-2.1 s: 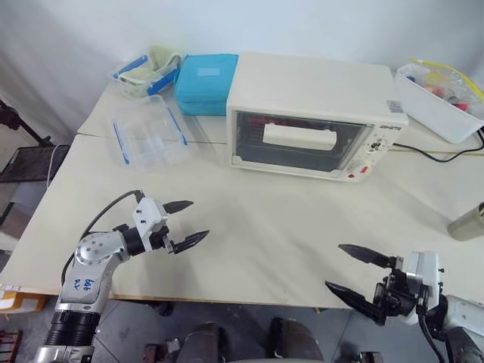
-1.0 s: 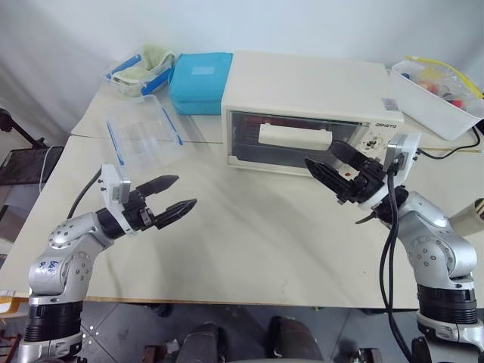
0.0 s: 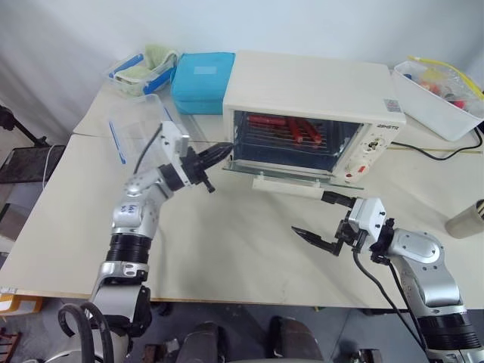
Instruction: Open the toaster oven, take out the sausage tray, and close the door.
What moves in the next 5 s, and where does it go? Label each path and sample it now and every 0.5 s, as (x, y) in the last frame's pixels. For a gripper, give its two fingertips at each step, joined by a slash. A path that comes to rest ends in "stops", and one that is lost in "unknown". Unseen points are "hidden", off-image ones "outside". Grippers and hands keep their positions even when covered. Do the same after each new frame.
glass toaster oven door with white handle: (291, 176) (291, 189) (287, 196) (282, 198) stops
silver metal baking tray: (285, 134) (285, 134) (285, 134) (285, 134) (285, 134) (285, 134) (285, 134) (287, 144) (292, 165) (292, 179) (281, 177)
red sausage: (265, 119) (265, 119) (265, 119) (265, 119) (265, 119) (265, 119) (265, 119) (266, 131) (269, 154) (266, 168) (254, 167)
red sausage: (293, 128) (293, 128) (293, 128) (293, 128) (293, 128) (293, 128) (293, 128) (295, 140) (301, 161) (300, 173) (289, 170)
red sausage: (307, 129) (307, 129) (307, 129) (307, 129) (307, 129) (307, 129) (307, 129) (309, 141) (315, 163) (315, 174) (304, 169)
left gripper: (232, 144)/(234, 147) (248, 163)/(249, 166) (229, 172)/(238, 182) (206, 177)/(225, 195) (184, 176)/(209, 195) (198, 167)/(221, 188) (225, 142)/(245, 165) (236, 134)/(254, 157) (223, 149)/(239, 166) (217, 169)/(226, 177) (229, 177)/(231, 182)
right gripper: (312, 194)/(291, 227) (358, 212)/(332, 240) (352, 193)/(316, 215) (314, 160)/(271, 178) (279, 130)/(261, 153) (264, 131)/(259, 144) (261, 135)/(259, 140) (265, 149)/(263, 153) (270, 173)/(270, 177) (269, 188)/(269, 193) (258, 190)/(258, 194)

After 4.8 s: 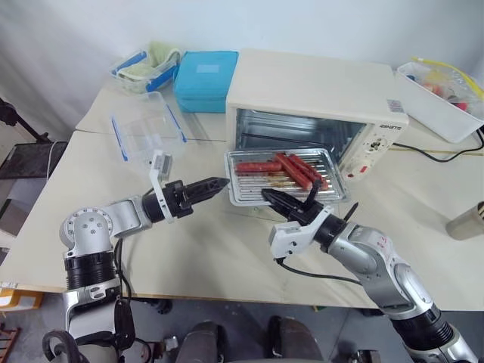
glass toaster oven door with white handle: (281, 199) (281, 199) (281, 199) (281, 199) (281, 199) (281, 199) (289, 179) (298, 158) (302, 146) stops
silver metal baking tray: (285, 177) (274, 176) (262, 178) (250, 173) (210, 186) (155, 209) (168, 206) (181, 202) (215, 200) (277, 216) (285, 225)
red sausage: (258, 167) (247, 168) (235, 174) (226, 173) (193, 191) (151, 216) (163, 212) (176, 207) (208, 207) (271, 220) (289, 225)
red sausage: (293, 171) (281, 169) (269, 170) (261, 170) (226, 186) (175, 204) (187, 202) (199, 200) (230, 204) (290, 225) (306, 233)
red sausage: (309, 172) (296, 165) (288, 163) (280, 161) (242, 179) (191, 192) (203, 192) (216, 193) (250, 200) (309, 229) (318, 235)
left gripper: (226, 178)/(230, 181) (234, 175)/(233, 184) (241, 188)/(240, 192) (229, 184)/(228, 188) (193, 198)/(192, 203) (144, 223)/(144, 228) (155, 218)/(154, 223) (166, 213)/(165, 218) (197, 209)/(196, 214) (255, 216)/(253, 220) (261, 221)/(259, 224)
right gripper: (262, 190)/(262, 194) (252, 191)/(253, 194) (241, 197)/(243, 200) (251, 191)/(250, 212) (296, 194)/(289, 222) (355, 216)/(356, 219) (360, 205)/(359, 209) (365, 194)/(363, 198) (373, 212)/(365, 227) (390, 238)/(375, 275) (391, 242)/(374, 282)

